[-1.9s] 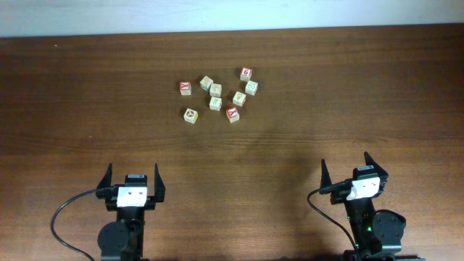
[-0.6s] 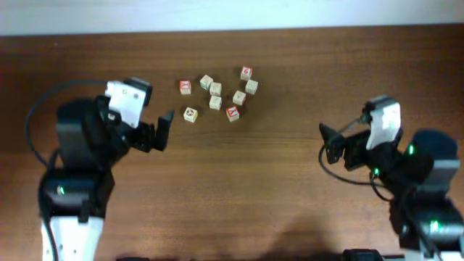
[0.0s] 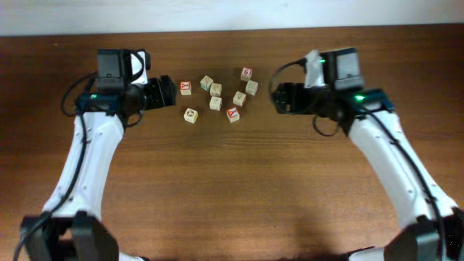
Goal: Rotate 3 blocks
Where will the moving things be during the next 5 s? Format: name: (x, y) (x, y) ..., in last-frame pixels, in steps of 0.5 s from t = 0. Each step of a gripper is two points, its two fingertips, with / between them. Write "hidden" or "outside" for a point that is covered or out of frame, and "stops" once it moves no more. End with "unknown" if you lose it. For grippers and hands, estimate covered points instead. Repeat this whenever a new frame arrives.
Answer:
wooden block with ball picture: (191, 116) hidden hidden hidden (209, 152) stops
wooden block with red Y: (233, 115) (233, 115) hidden hidden hidden (223, 147) (223, 148) (223, 148) (222, 148) (220, 146) (216, 146)
pale wooden block with red Q side: (239, 99) (239, 99) hidden hidden hidden (239, 99) hidden hidden (232, 146) (231, 140) (231, 146)
robot's left gripper: (145, 95)/(174, 89) (189, 113)/(197, 113) (204, 145)/(212, 145) (178, 95)/(205, 91) (133, 83)/(167, 72) stops
robot's right gripper: (273, 98)/(302, 98) (265, 106)/(292, 108) (266, 111)/(294, 112) (253, 94)/(280, 92) (223, 115)/(238, 108) (224, 125)/(232, 125) (216, 146)/(230, 146) (232, 91)/(245, 92) (236, 117)/(244, 117) (226, 133)/(232, 132) (223, 141)/(236, 139)

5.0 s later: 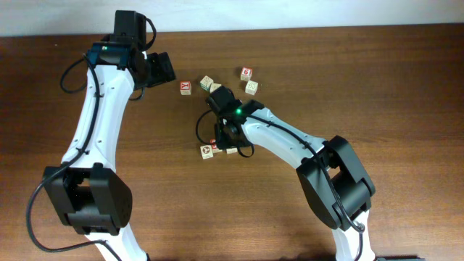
robot's left gripper: (133, 85)/(167, 73) (151, 122)/(151, 122) (160, 123)/(160, 123) (164, 121)/(164, 121) (173, 121)/(173, 121) (162, 112)/(162, 112) (189, 156)/(189, 156) (198, 152)/(198, 152) stops
robot's right gripper: (223, 141)/(236, 139) (213, 136)/(214, 136) (245, 124)/(246, 124) (232, 149)/(232, 149) (221, 137)/(221, 137) (227, 120)/(227, 120) (235, 141)/(235, 141) (238, 143)/(239, 143) (242, 146)/(242, 146) (234, 150)/(234, 150) (230, 150)/(230, 150)

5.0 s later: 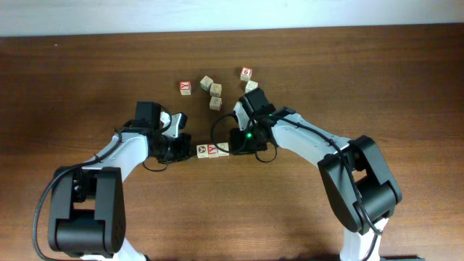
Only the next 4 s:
wooden block with red Y: (213, 151) (202, 147) stops
pale wooden block with red Q side: (223, 149) (209, 144) (203, 143) stops
robot's left gripper: (197, 152)/(197, 152) (191, 153)/(191, 153) (193, 154)/(193, 154) (189, 152)/(189, 152) (130, 87)/(157, 83) (118, 84)/(156, 78) (118, 84)/(156, 78) (115, 94)/(157, 95) (124, 163)/(164, 165)
robot's right gripper: (230, 150)/(230, 150) (215, 144)/(215, 144) (204, 144)/(204, 144) (200, 142)/(200, 142) (224, 111)/(233, 108) (326, 141)/(372, 126) (328, 158)/(366, 155) stops

